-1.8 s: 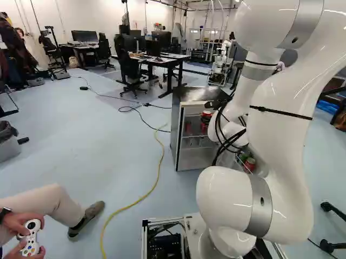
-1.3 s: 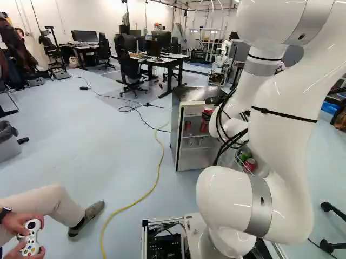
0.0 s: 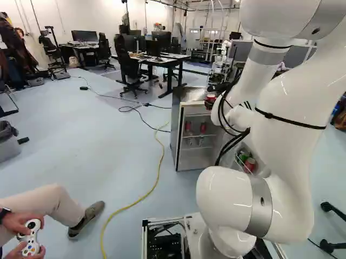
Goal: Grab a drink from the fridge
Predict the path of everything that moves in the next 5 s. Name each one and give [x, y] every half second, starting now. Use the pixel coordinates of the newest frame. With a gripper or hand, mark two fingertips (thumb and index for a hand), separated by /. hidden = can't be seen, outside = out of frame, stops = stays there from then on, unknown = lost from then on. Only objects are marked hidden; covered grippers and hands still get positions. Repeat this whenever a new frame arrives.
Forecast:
red soda can: [210, 102] [210, 99] [210, 97] stops
hand on the left: [30, 233]/[42, 228] [31, 233]/[42, 228] [31, 233]/[42, 228] [31, 233]/[42, 228] [30, 233]/[42, 228] [29, 233]/[42, 227] [26, 234]/[42, 227] [24, 236]/[42, 227] [24, 238]/[42, 227] [25, 238]/[42, 227] [27, 235]/[42, 228]
hand on the right: [27, 243]/[43, 246] [27, 243]/[43, 246] [27, 243]/[43, 246] [27, 243]/[42, 245] [27, 242]/[42, 245] [29, 248]/[42, 245] [29, 250]/[42, 245] [28, 242]/[42, 246] [25, 242]/[42, 247] stops
robot's right gripper: [206, 100]/[213, 99] [206, 95]/[213, 94] [205, 94]/[212, 93] [204, 93]/[211, 92] [205, 92]/[211, 91] [205, 92]/[211, 91] [200, 93]/[218, 91] [202, 96]/[220, 93] [206, 98]/[225, 96] [218, 102]/[239, 101] [227, 105]/[250, 107]

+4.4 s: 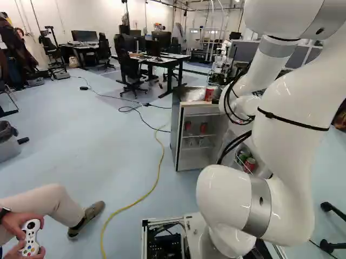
robot's right gripper: [215, 101]/[236, 100] [227, 105]/[249, 106] [230, 107]/[253, 111] [229, 107]/[253, 112] [232, 107]/[256, 113] [239, 106]/[263, 114] [245, 105]/[270, 115] [251, 104]/[276, 115] [257, 101]/[281, 115] [264, 103]/[287, 119] [273, 109]/[295, 126]

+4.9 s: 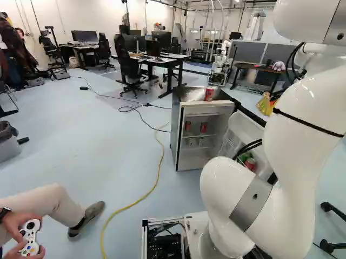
black mini fridge door: [255, 152] [255, 152] [255, 152] [255, 152] [255, 152] [255, 152] [255, 152] [254, 153] [252, 153] [249, 154] [248, 155]
hand on the left: [22, 241]/[41, 227] [22, 239]/[41, 227] [22, 238]/[41, 227] [23, 237]/[41, 228] [25, 236]/[41, 227] [25, 235]/[42, 227] [25, 235]/[42, 227] [27, 233]/[42, 228] stops
robot's right gripper: [271, 108]/[294, 125] [279, 115]/[302, 133] [286, 122]/[308, 141] [285, 128]/[307, 147] [281, 128]/[303, 148] [276, 133]/[297, 152] [274, 134]/[295, 154] [272, 135]/[293, 155] [270, 135]/[290, 155] [267, 135]/[287, 155] [264, 135]/[285, 155]

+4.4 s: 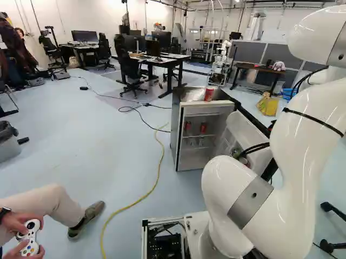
black mini fridge door: [249, 154] [248, 155] [247, 155] [245, 156] [243, 156] [240, 157] [234, 156] [229, 156] [223, 155] [215, 152] [211, 149]
robot's right gripper: [267, 135]/[288, 155] [265, 135]/[285, 155] [262, 135]/[283, 154] [261, 134]/[282, 153] [259, 133]/[280, 152] [259, 133]/[280, 151] [258, 134]/[279, 153] [251, 135]/[272, 154] [242, 134]/[263, 152] [234, 132]/[256, 148] [226, 132]/[248, 147]

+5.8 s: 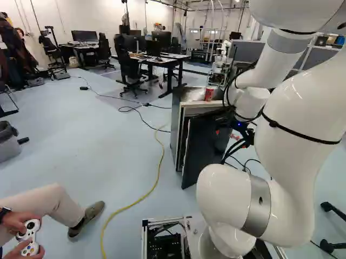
black mini fridge door: [208, 146] [207, 145] [207, 144] [207, 144] [207, 144] [207, 144] [207, 143] [206, 141] [206, 140] stops
robot's right gripper: [218, 135]/[240, 147] [215, 134]/[238, 144] [212, 132]/[234, 139] [209, 127]/[231, 132] [208, 125]/[229, 130] [206, 124]/[227, 128] [204, 122]/[224, 126] [201, 120]/[221, 123] [199, 118]/[219, 121] [197, 117]/[216, 120] [195, 116]/[214, 118]

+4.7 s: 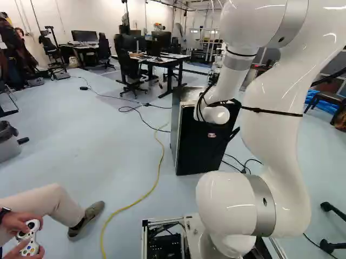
hand on the left: [29, 231]/[42, 228] [24, 234]/[41, 228] [23, 235]/[41, 228] [25, 234]/[41, 228] [28, 234]/[41, 228] stops
hand on the right: [29, 240]/[41, 247] [30, 240]/[41, 247] [31, 240]/[41, 247] [32, 240]/[41, 247] [30, 239]/[41, 246] [28, 240]/[41, 246] [27, 240]/[41, 246] [27, 240]/[41, 246] [28, 241]/[41, 246] [27, 248]/[41, 246] [29, 247]/[42, 248]
robot's right gripper: [196, 116]/[215, 119] [195, 116]/[214, 118] [196, 119]/[216, 122] [198, 113]/[219, 115] [196, 101]/[218, 103] [196, 96]/[217, 96] [197, 94]/[216, 94] [199, 95]/[218, 94] [201, 94]/[219, 94] [201, 93]/[218, 92] [206, 92]/[212, 91]

